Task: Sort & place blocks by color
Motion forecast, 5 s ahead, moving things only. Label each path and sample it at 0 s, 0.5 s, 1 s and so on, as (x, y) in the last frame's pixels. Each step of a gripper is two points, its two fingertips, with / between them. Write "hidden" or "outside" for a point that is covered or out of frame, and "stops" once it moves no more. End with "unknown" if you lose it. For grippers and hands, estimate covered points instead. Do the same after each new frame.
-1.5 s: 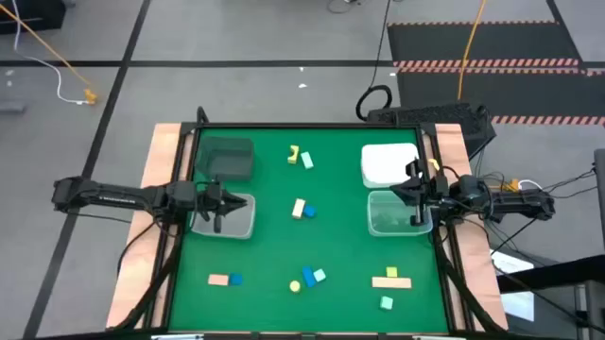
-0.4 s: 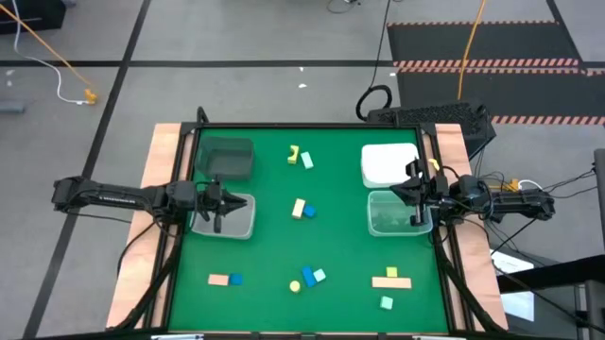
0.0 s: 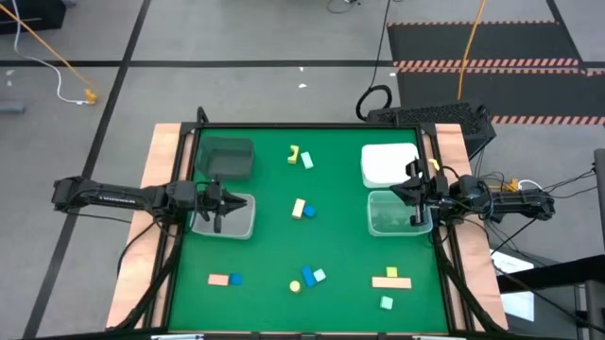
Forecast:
robot's left gripper: (247, 203)/(247, 206) (247, 203)/(247, 206) (247, 203)/(247, 206) (247, 203)/(247, 206) (247, 203)/(247, 206) (247, 203)/(247, 206) (248, 201)/(248, 204) (247, 193)/(248, 196) (247, 190)/(247, 193) stops

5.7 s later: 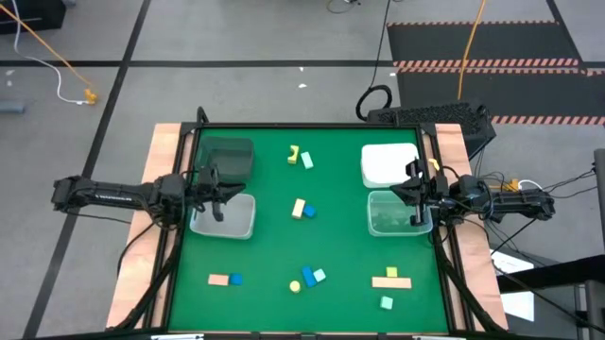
yellow arch block: (293, 154) (293, 154) (293, 154) (293, 154) (293, 154) (293, 154) (293, 154) (293, 153) (291, 148) (265, 145) hidden
robot's left gripper: (246, 185)/(247, 188) (256, 184)/(257, 187) (272, 178)/(273, 183) (288, 170)/(292, 177) (290, 159)/(297, 166) (288, 153)/(296, 159) (287, 154)/(295, 159) (288, 156)/(293, 159) (289, 151)/(294, 155) (260, 148)/(266, 153) (224, 151)/(231, 155)

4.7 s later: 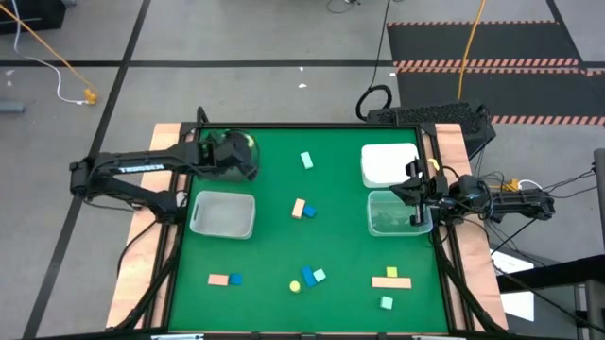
robot's left gripper: (241, 146)/(248, 152) (218, 154)/(226, 158) (219, 160)/(228, 162) (227, 155)/(237, 158) (257, 161)/(263, 168) (264, 169)/(269, 178) stops
robot's right gripper: (391, 190)/(391, 190) (391, 190)/(391, 190) (391, 190)/(391, 190) (391, 190)/(391, 190) (391, 190)/(391, 190) (391, 190)/(391, 190) (396, 186)/(396, 186) (408, 180)/(408, 180) (406, 177)/(406, 177) (406, 178)/(406, 178) (412, 174)/(412, 174)

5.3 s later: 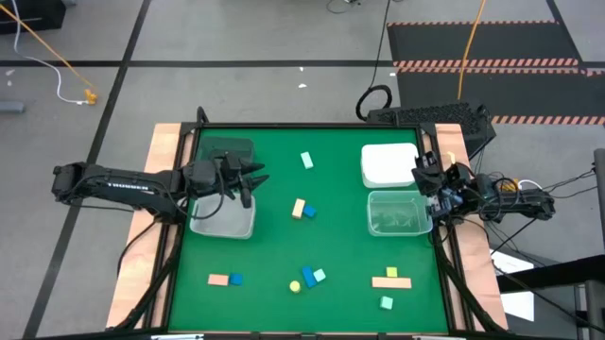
robot's right gripper: (412, 173)/(412, 173) (400, 170)/(400, 170) (356, 162)/(356, 160) (320, 157)/(325, 148) (297, 154)/(305, 148) (296, 157)/(306, 152) (296, 164)/(305, 161) (301, 163)/(311, 159) stops

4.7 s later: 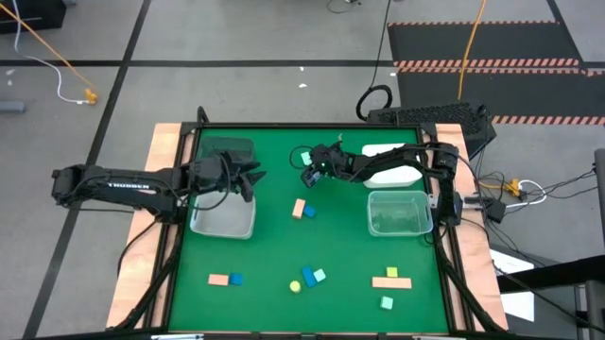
mint green rectangular block: (306, 160) (303, 158) (306, 159) (321, 148) (356, 149) hidden hidden hidden hidden hidden hidden
robot's left gripper: (260, 165)/(266, 173) (260, 165)/(266, 173) (259, 167)/(265, 174) (259, 166)/(265, 174) (258, 164)/(264, 172) (253, 166)/(260, 173) (254, 174)/(260, 180) (265, 200)/(267, 209) (252, 248)/(251, 256) (226, 287)/(227, 293) (225, 280)/(229, 284)
robot's right gripper: (303, 164)/(312, 157) (304, 165)/(311, 158) (304, 165)/(308, 161) (315, 151)/(319, 146) (359, 153)/(364, 150) (380, 165)/(386, 163) (381, 167)/(391, 164) (372, 160)/(385, 154) (369, 155)/(382, 150) stops

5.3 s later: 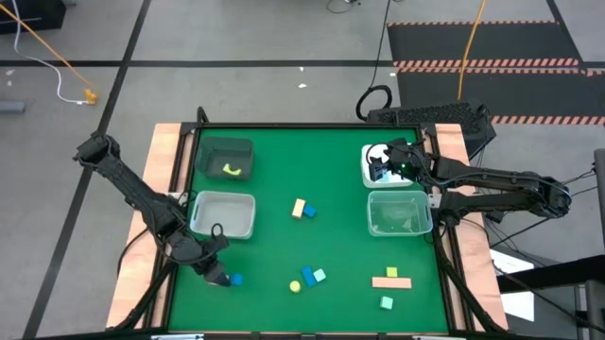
yellow cylinder block: (295, 286) (295, 286) (295, 286) (295, 286) (295, 286) (295, 286) (295, 286) (296, 285) (303, 270) (306, 223) (298, 186)
robot's left gripper: (226, 282)/(230, 286) (227, 271)/(227, 280) (234, 264)/(231, 276) (257, 238)/(255, 250) (279, 251)/(277, 264) (296, 280)/(293, 294) (299, 277)/(297, 298) (299, 277)/(299, 292) (306, 275)/(307, 284) (311, 215)/(314, 224) (289, 160)/(293, 167)

